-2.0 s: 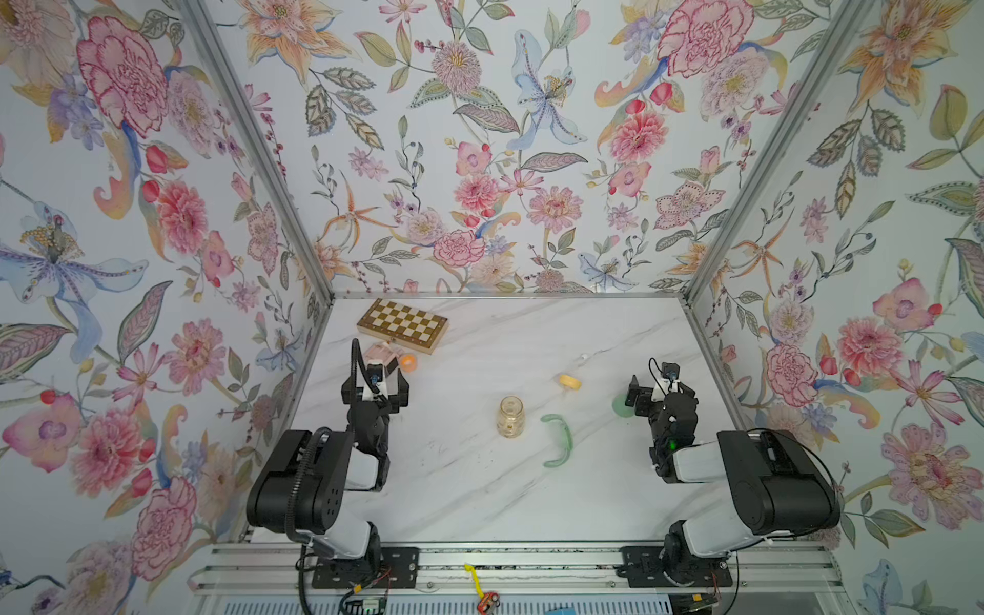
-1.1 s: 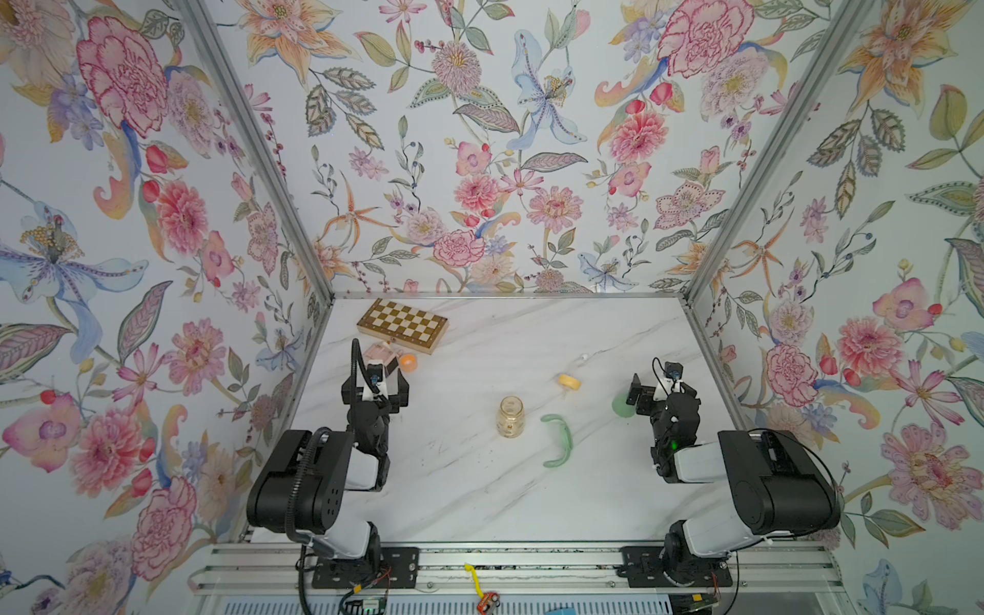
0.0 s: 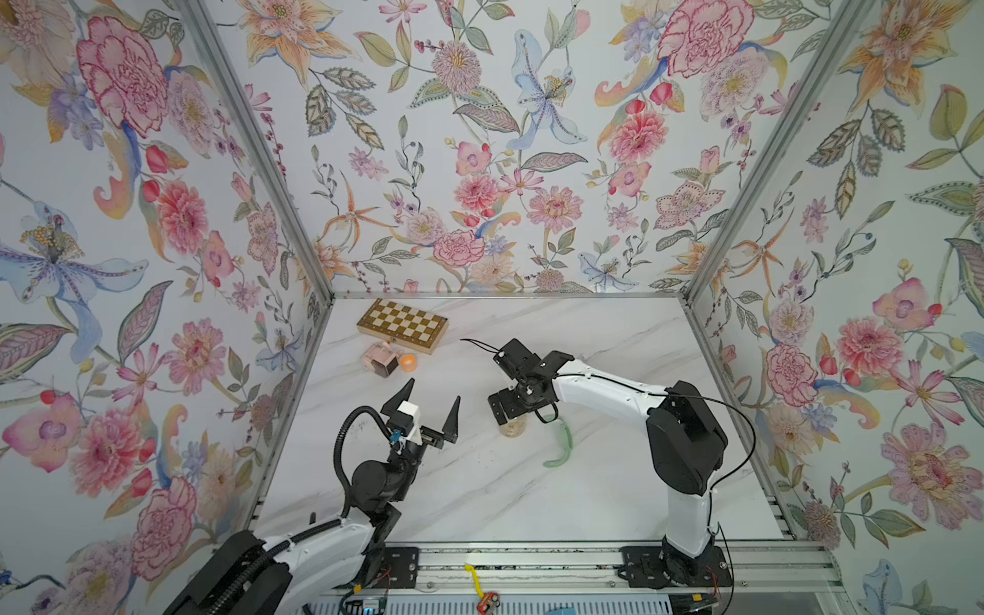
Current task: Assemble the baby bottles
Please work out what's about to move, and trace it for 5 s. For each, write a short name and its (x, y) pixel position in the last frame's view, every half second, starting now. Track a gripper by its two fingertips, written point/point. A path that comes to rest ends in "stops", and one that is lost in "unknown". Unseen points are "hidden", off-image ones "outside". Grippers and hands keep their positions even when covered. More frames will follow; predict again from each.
clear baby bottle: (510, 417) (520, 420) (524, 387) (510, 407) (505, 414) (501, 419) (503, 418) (506, 421) stops
robot's left gripper: (416, 381)/(460, 398) (425, 381)/(468, 403) (491, 384)/(520, 419) (501, 390)/(522, 419) (497, 394)/(516, 420) (494, 409)/(511, 433) (497, 411)/(512, 435) stops
robot's right gripper: (495, 414)/(529, 400) (507, 414)/(527, 407) (513, 373)/(533, 372) (493, 398)/(511, 396) (489, 401)/(507, 399) (505, 393)/(536, 393) (553, 402)/(583, 413) (503, 401)/(527, 405) (498, 410)/(510, 411) (503, 414)/(521, 413) (502, 414)/(521, 412)

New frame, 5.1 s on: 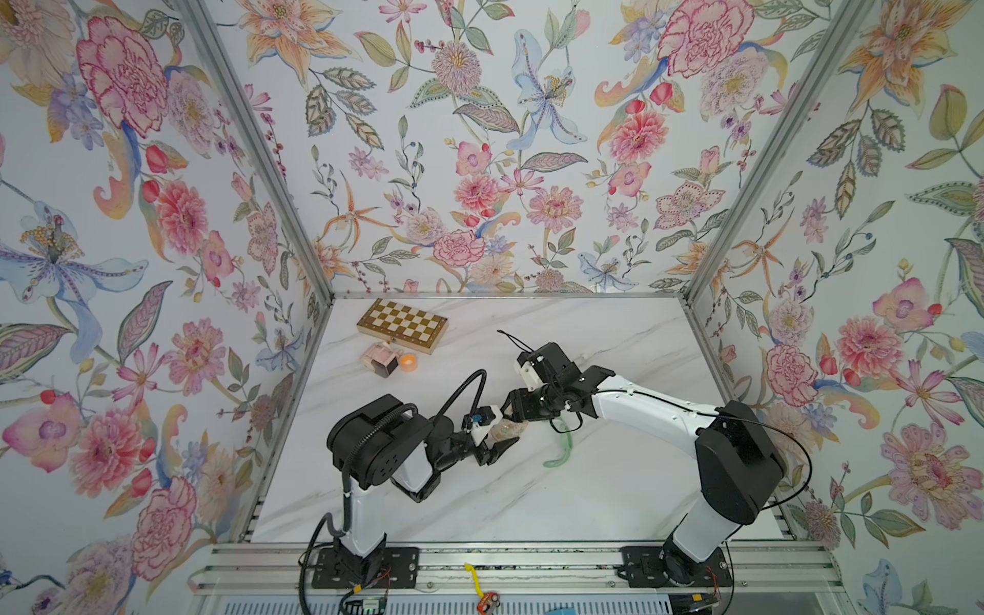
green handle ring: (561, 440) (561, 440) (561, 440) (561, 440) (557, 438) (553, 435) (555, 424) (546, 413) (524, 418) stops
robot's right gripper: (502, 414)/(521, 412) (498, 417)/(516, 416) (504, 415)/(537, 413) (566, 432)/(590, 441) (553, 437)/(563, 440) (551, 432)/(558, 433) (549, 432)/(552, 433) (525, 402)/(526, 402) (510, 419)/(512, 418) (503, 411)/(505, 410) (499, 415)/(505, 415)

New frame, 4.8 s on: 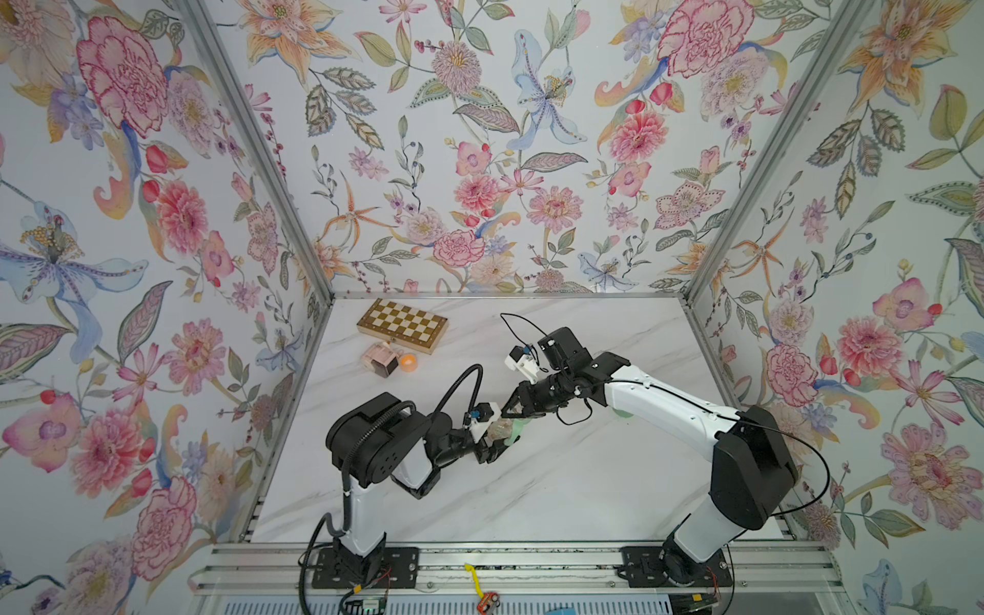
robot's right gripper: (501, 414)/(504, 414) (500, 413)/(507, 413) (503, 408)/(517, 409) (517, 408)/(537, 412) (500, 415)/(518, 420) (501, 417)/(517, 416) (499, 424)/(517, 421) (500, 418)/(530, 413) (556, 382)/(583, 371) (556, 397)/(578, 379) (558, 390)/(573, 377)

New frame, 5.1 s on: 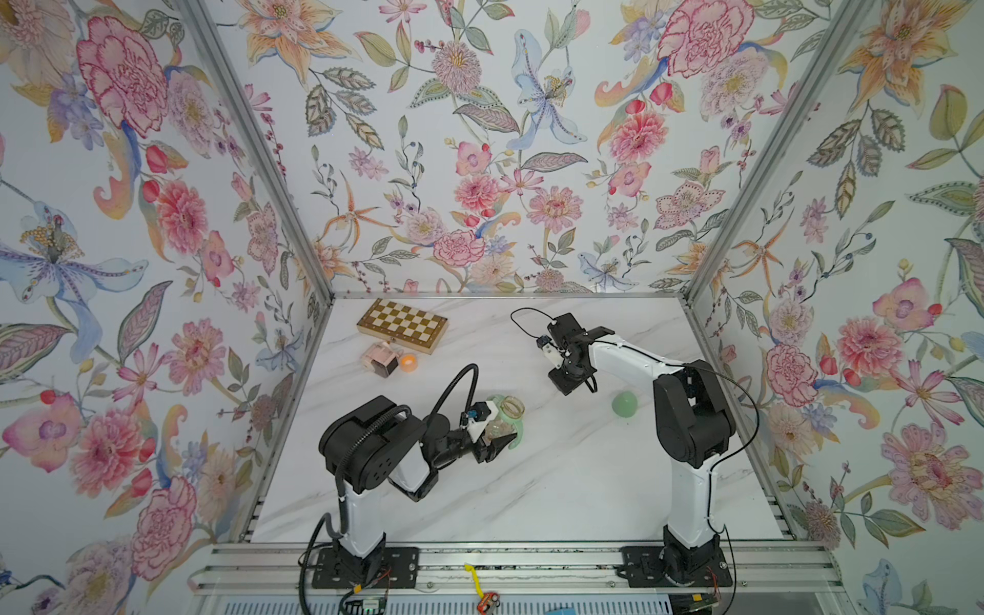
green handle ring: (507, 417) (506, 416) (506, 412) (505, 403) stops
yellow nipple collar with straw: hidden (558, 346) (526, 346) (504, 362) (501, 366) (504, 361) (505, 362) (504, 372) (503, 381) stops
robot's left gripper: (502, 410)/(516, 434) (501, 410)/(516, 434) (501, 405)/(516, 428) (499, 397)/(516, 419) stops
robot's right gripper: (559, 388)/(571, 378) (559, 378)/(565, 375) (520, 343)/(525, 343) (498, 363)/(502, 363) (496, 368)/(500, 368) (499, 361)/(503, 361) (501, 361)/(505, 361) (500, 372)/(504, 373) (502, 385)/(507, 387) (510, 375)/(518, 381) (519, 381)/(538, 387)

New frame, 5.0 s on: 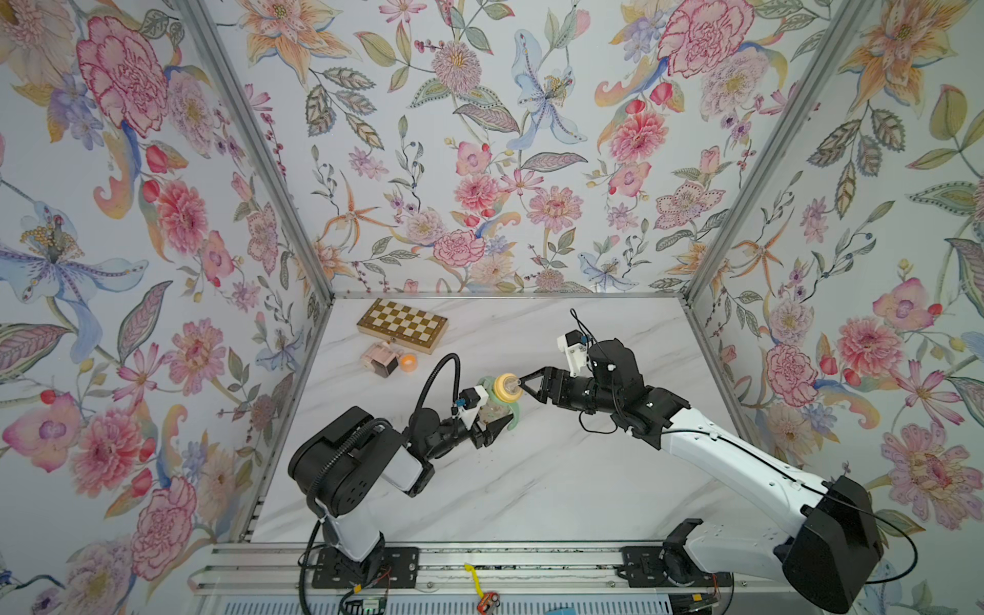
green handle ring: (501, 398) (503, 404) (503, 406) (504, 407) (506, 410) stops
robot's right gripper: (519, 382)/(539, 388) (499, 391)/(528, 390) (502, 398)/(528, 396) (504, 397)/(522, 396) (507, 386)/(525, 382) (508, 401)/(525, 396) (506, 404)/(523, 398) (501, 412)/(522, 401) (504, 403)/(528, 391) (508, 398)/(531, 390) (516, 392)/(538, 391)

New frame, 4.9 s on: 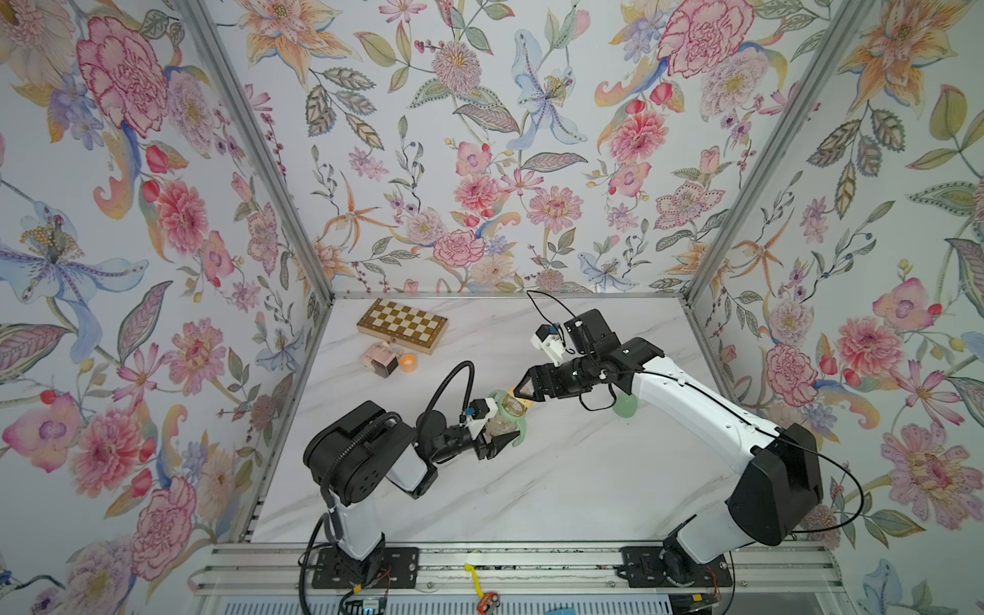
yellow nipple collar with straw: (523, 395) (523, 398) (523, 398) (522, 398) (517, 401) (515, 401) (516, 401) (515, 400) (515, 398) (526, 418) (526, 420)
robot's right gripper: (515, 393)/(538, 390) (511, 390)/(526, 391) (513, 391)/(522, 392) (511, 392)/(520, 391) (510, 394)/(518, 389) (511, 395)/(519, 390) (514, 398)/(522, 392) (521, 400)/(531, 396) (515, 415)/(535, 402) (546, 424)/(548, 384) (537, 443)/(528, 406)

